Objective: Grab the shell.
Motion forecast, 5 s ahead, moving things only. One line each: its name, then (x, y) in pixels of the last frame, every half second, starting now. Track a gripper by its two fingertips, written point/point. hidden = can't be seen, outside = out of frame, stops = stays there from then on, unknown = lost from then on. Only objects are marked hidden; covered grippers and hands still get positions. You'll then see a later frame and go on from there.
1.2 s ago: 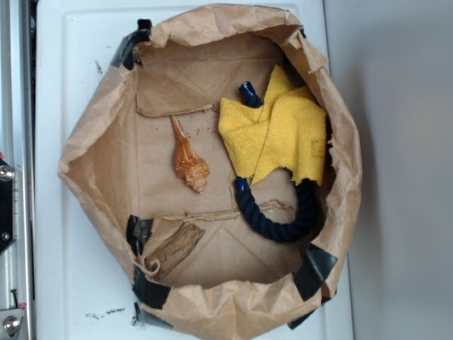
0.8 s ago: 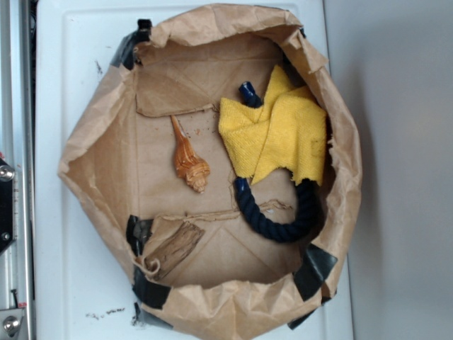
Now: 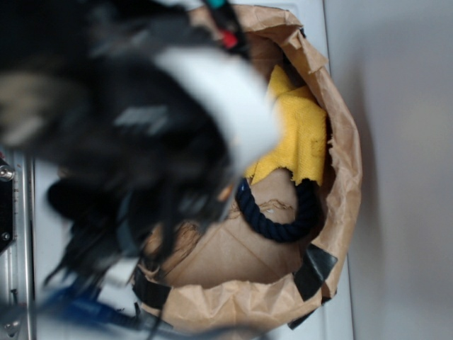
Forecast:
orange spiral seashell: hidden (190, 161) (190, 161) (190, 161) (190, 161) (190, 161) (190, 161) (190, 161) (191, 162) (195, 166) (203, 150)
black robot gripper: (127, 259)/(216, 198) (183, 173)/(263, 114) (187, 172)/(263, 119) (173, 165)/(244, 124) (159, 157)/(223, 131) (159, 163)/(219, 139) (157, 175)/(217, 145) (169, 181)/(226, 150) (177, 184)/(222, 159) (184, 180)/(213, 162) (192, 168)/(222, 144)

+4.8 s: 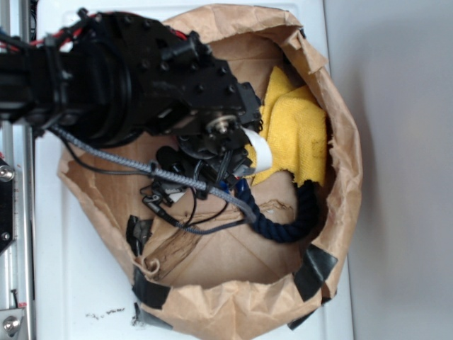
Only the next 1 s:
orange spiral seashell: (197, 166) (213, 125) (211, 81)
black robot gripper: (185, 180)/(214, 161) (202, 151)/(235, 117) (207, 117)/(239, 62)

